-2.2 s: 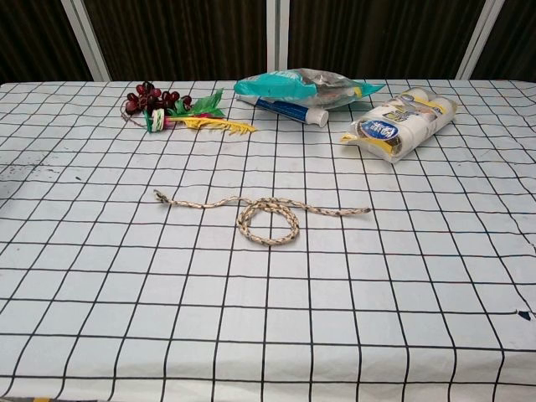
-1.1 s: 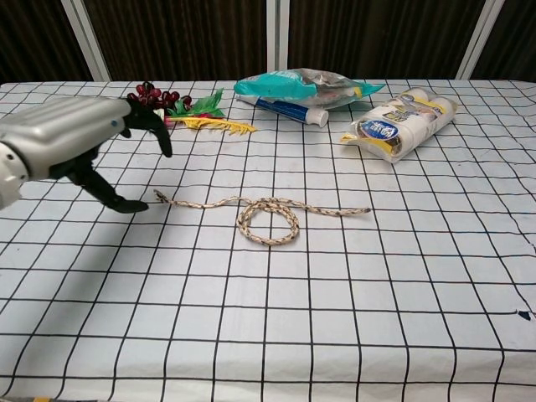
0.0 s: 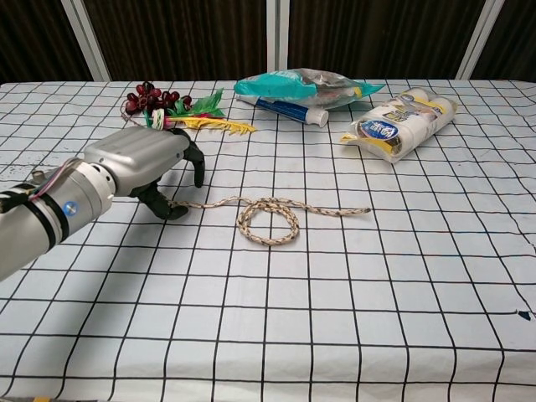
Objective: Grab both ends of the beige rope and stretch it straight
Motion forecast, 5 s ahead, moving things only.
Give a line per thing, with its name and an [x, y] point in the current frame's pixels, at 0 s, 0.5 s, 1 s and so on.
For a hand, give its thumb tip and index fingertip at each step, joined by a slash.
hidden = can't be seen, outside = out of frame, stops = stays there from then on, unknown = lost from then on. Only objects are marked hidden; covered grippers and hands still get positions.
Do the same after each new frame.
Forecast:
left robot hand: [187, 209]/[198, 186] [177, 208]/[182, 198] [174, 207]/[175, 200] [174, 205]/[174, 199] [174, 203]/[174, 198] [170, 198]/[170, 193] [168, 199]/[168, 193] [167, 200]/[167, 194] [166, 196]/[166, 190] [165, 193]/[166, 187] [165, 189]/[166, 183]
right robot hand: outside outside outside outside outside outside outside outside [400, 185]/[368, 145] [376, 202]/[348, 168] [356, 215]/[330, 187]

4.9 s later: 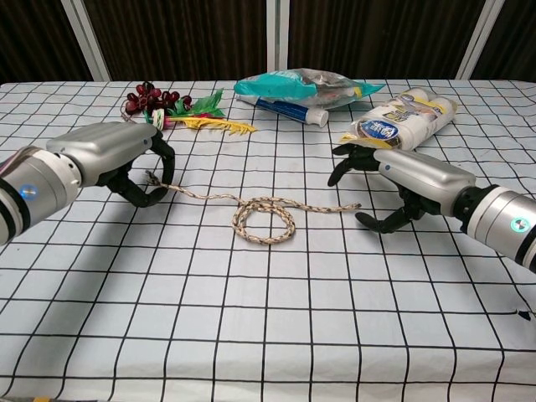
beige braided rope: [258, 211] [258, 211] [256, 210] [256, 210] [256, 210] [256, 210] [256, 210] [256, 207] [257, 199] [272, 198] [289, 204]
left robot hand: [165, 189]/[166, 183] [165, 188]/[165, 183] [162, 186]/[163, 181] [162, 188]/[162, 182] [162, 188]/[162, 182] [161, 188]/[161, 182] [156, 185]/[156, 179] [145, 178]/[145, 172] [112, 166]/[112, 160] [80, 162]/[80, 156] [53, 167]/[54, 161]
right robot hand: [357, 215]/[330, 184] [351, 216]/[330, 196] [348, 214]/[334, 203] [349, 210]/[340, 203] [349, 210]/[342, 203] [347, 211]/[342, 205] [352, 208]/[348, 202] [365, 202]/[362, 196] [408, 191]/[405, 184] [465, 187]/[462, 180] outside

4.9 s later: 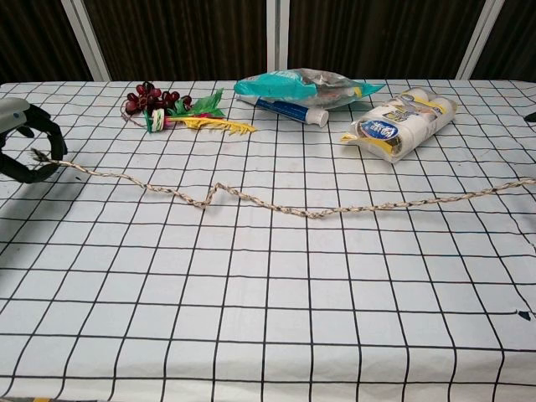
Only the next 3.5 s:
beige braided rope: [289, 205] [289, 199] [286, 199] [298, 207] [303, 209] stops
left robot hand: [56, 165]/[56, 159] [42, 176]/[44, 170] [39, 184]/[39, 178] [35, 193]/[37, 188] [31, 186]/[33, 181] [27, 173]/[34, 169] outside outside

